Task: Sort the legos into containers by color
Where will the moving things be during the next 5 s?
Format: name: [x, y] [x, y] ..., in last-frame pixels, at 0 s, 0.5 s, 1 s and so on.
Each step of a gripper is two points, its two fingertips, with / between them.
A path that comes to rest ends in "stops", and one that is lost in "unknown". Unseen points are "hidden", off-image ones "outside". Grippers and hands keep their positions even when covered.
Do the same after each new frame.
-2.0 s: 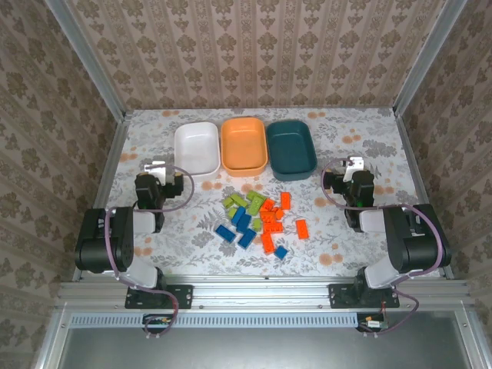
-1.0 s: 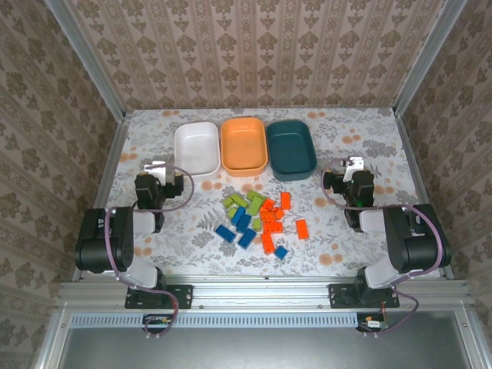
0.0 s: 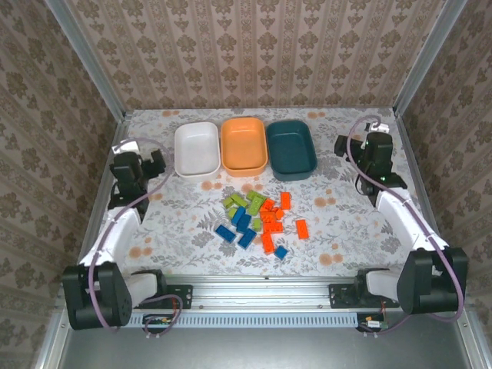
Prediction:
long orange lego brick: [302, 229] [302, 229] [302, 229] [302, 229] [303, 229] [302, 223] [295, 191] [288, 159] [285, 149] [286, 153] [286, 155]
robot's left gripper: [125, 161]/[153, 153] [143, 167]/[171, 160] [177, 184]/[203, 181] [182, 188]/[207, 184] [182, 190]/[207, 185] [182, 190]/[207, 185] [182, 190]/[207, 185] [180, 190]/[205, 185] [179, 196]/[204, 190] [180, 195]/[205, 190] [182, 189]/[206, 184]
robot's right gripper: [344, 139]/[371, 147] [322, 156]/[349, 164] [303, 209]/[328, 211] [295, 226]/[313, 225] [299, 228]/[311, 228] [299, 228]/[308, 228] [296, 199]/[305, 199] [282, 143]/[290, 144] [282, 148]/[289, 149] [281, 146]/[296, 147] [284, 149]/[300, 149]

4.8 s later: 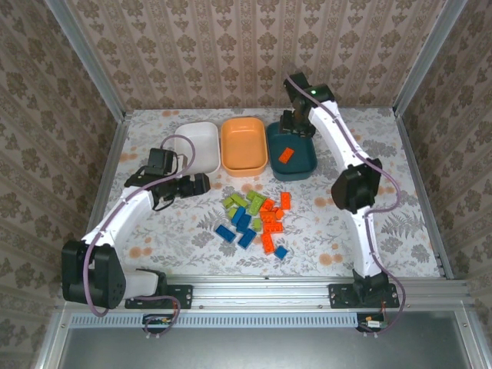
long orange lego brick: [285, 201] [285, 201] [285, 201] [286, 201] [286, 177] [288, 159] [291, 158] hidden [291, 161] stops
robot's left gripper: [182, 190]/[206, 185] [183, 187]/[207, 181] [184, 187]/[207, 180] [183, 188]/[206, 181] [184, 188]/[207, 181] [188, 187]/[211, 181] [190, 198]/[213, 194] [193, 201]/[216, 198] [194, 207]/[216, 205] stops
robot's right gripper: [285, 132]/[301, 134] [286, 188]/[301, 189] [281, 196]/[294, 197] [283, 200]/[292, 200] [287, 188]/[295, 188] [281, 147]/[288, 148] [285, 152]/[295, 154] [284, 157]/[299, 159] [277, 235]/[296, 229] [272, 255]/[287, 245] [276, 256]/[286, 249]

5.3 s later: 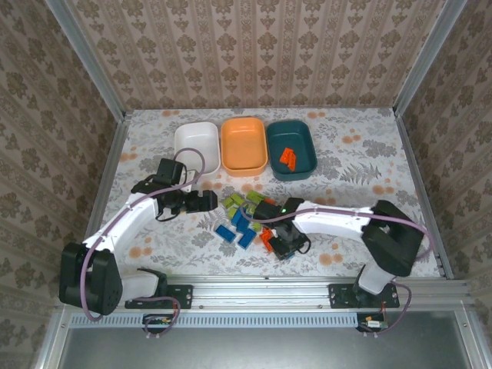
small blue lego brick: [288, 253] [253, 190] [212, 160] [232, 154] [231, 159] stops
robot's left gripper: [191, 206]/[214, 204] [175, 191]/[199, 184] [158, 186]/[184, 177] [157, 188]/[184, 180] [163, 188]/[189, 180] [194, 200]/[220, 198] [188, 205]/[212, 196] [185, 210]/[208, 200] [185, 210]/[209, 201] [189, 207]/[212, 197] [196, 207]/[219, 198]
robot's right gripper: [283, 254]/[290, 249] [249, 189]/[256, 189] [210, 155]/[216, 158] [237, 146]/[247, 152] [245, 142]/[259, 147] [273, 195]/[290, 197] [265, 244]/[282, 238] [265, 249]/[277, 243] [270, 248]/[277, 243] [285, 176]/[292, 177] [286, 161]/[293, 162]

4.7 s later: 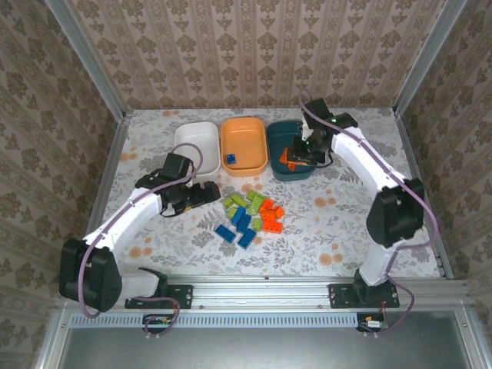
long orange lego brick: [291, 161] [291, 161] hidden hidden [281, 165] [281, 165] hidden [281, 165] [281, 165] [281, 165] hidden
long orange lego brick: [272, 227] [272, 227] [272, 227] [272, 227] [272, 227] [275, 226] [277, 210] [285, 172] [292, 153] hidden hidden
robot's left gripper: [192, 205]/[216, 196] [195, 207]/[218, 198] [195, 208]/[219, 200] [200, 201]/[222, 193] [192, 204]/[215, 194] [186, 209]/[208, 197] [188, 210]/[209, 198] [198, 201]/[222, 193] [198, 203]/[222, 196] [198, 205]/[222, 199] [204, 222]/[227, 215]
robot's right gripper: [290, 160]/[298, 162] [285, 160]/[292, 161] [285, 158]/[300, 159] [274, 199]/[290, 193] [267, 230]/[281, 219] [270, 232]/[281, 222] [275, 227]/[281, 222] [283, 158]/[290, 158] [289, 159]/[296, 160] [290, 156]/[306, 157] [277, 209]/[294, 205]

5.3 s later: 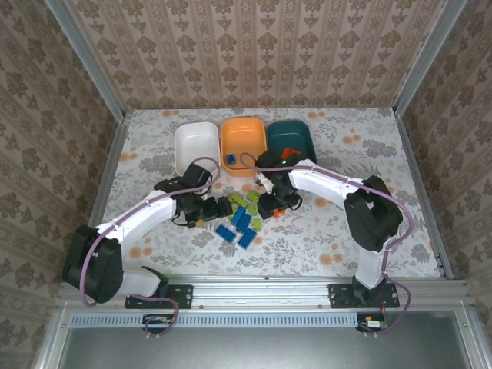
orange lego brick: [272, 211] [272, 211] [272, 211] [270, 210] [270, 211] hidden hidden [288, 162] stops
long blue lego brick: [225, 233] [225, 233] [225, 233] [226, 230] [219, 226] [217, 227] [216, 227] [216, 228] [215, 229] [217, 214] [195, 165]
robot's left gripper: [205, 221]/[228, 214] [204, 225]/[227, 217] [208, 243]/[229, 235] [214, 237]/[231, 229] [203, 234]/[221, 227] [200, 232]/[220, 224] [205, 232]/[219, 216] [206, 233]/[216, 218] [207, 232]/[213, 224] [208, 215]/[213, 208] [182, 160]/[186, 153]
robot's right gripper: [267, 215]/[282, 208] [268, 214]/[276, 209] [266, 213]/[278, 206] [264, 212]/[276, 205] [266, 213]/[271, 210] [276, 174]/[281, 173] [287, 157]/[291, 158] [283, 159]/[299, 160] [290, 162]/[308, 164] [288, 174]/[305, 175] [280, 182]/[297, 183]

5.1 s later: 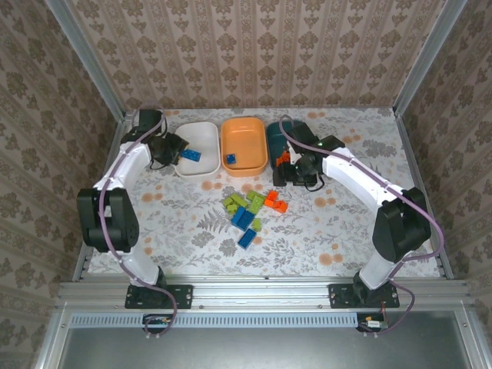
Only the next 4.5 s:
long blue lego brick: [191, 155] [218, 146] [244, 150] [255, 158] stops
long blue lego brick: [247, 238] [247, 238] [247, 238] [247, 238] [247, 238] [247, 238] [247, 237] [248, 234] hidden [239, 148]
robot's left gripper: [182, 156]/[186, 148] [213, 142]/[217, 135] [229, 152]/[240, 142] [234, 183]/[252, 187] [236, 227]/[251, 237] [238, 231]/[251, 240] [238, 237]/[248, 244] [244, 237]/[249, 241] [229, 163]/[235, 163] [237, 151]/[242, 151]
robot's right gripper: [278, 183]/[296, 183] [280, 189]/[298, 190] [282, 193]/[301, 194] [294, 198]/[313, 201] [292, 198]/[310, 202] [294, 198]/[312, 203] [300, 196]/[318, 203] [298, 191]/[315, 198] stops

